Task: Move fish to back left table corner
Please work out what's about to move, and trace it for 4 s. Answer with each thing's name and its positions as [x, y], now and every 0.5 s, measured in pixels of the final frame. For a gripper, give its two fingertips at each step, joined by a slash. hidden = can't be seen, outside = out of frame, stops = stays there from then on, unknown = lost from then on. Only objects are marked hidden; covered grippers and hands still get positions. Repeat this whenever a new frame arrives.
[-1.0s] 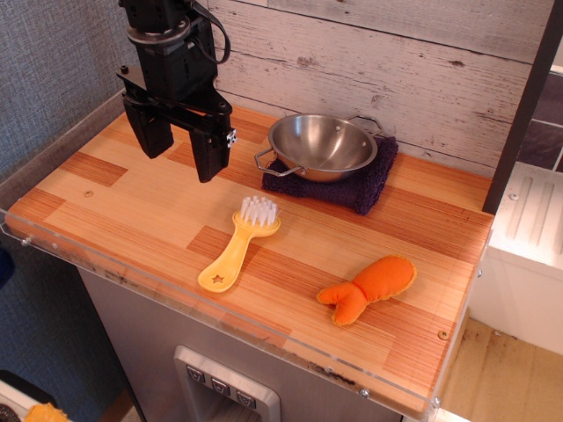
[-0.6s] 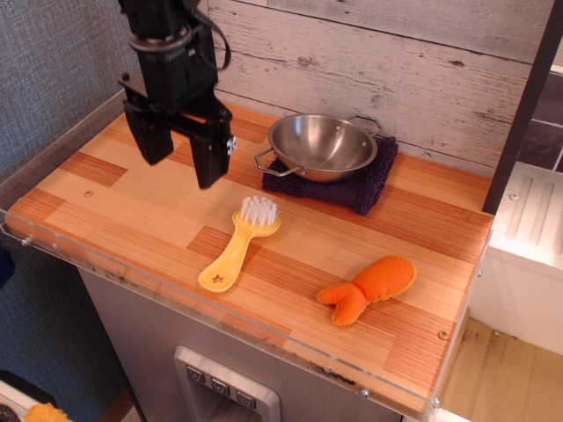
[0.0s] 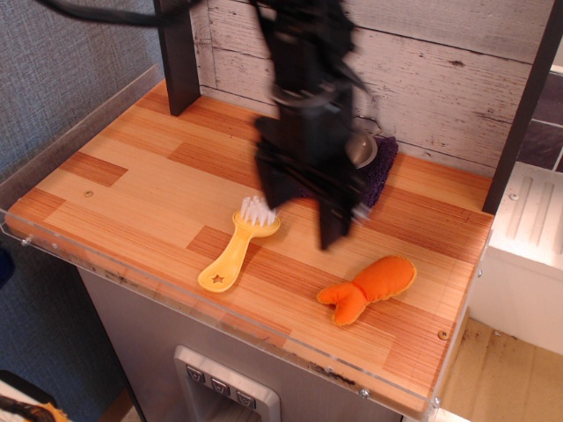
orange felt fish: [369, 288] [369, 286] [371, 281] [357, 246] [250, 105] [191, 108] [132, 110] [135, 131] [137, 153]
black robot gripper: [276, 205]/[327, 247] [320, 261]/[361, 314] [317, 275]/[349, 324] [301, 255]/[322, 283] [201, 137]/[225, 150] [147, 138]/[175, 148] [92, 140]/[126, 146] [99, 139]/[142, 151] [106, 139]/[157, 156]

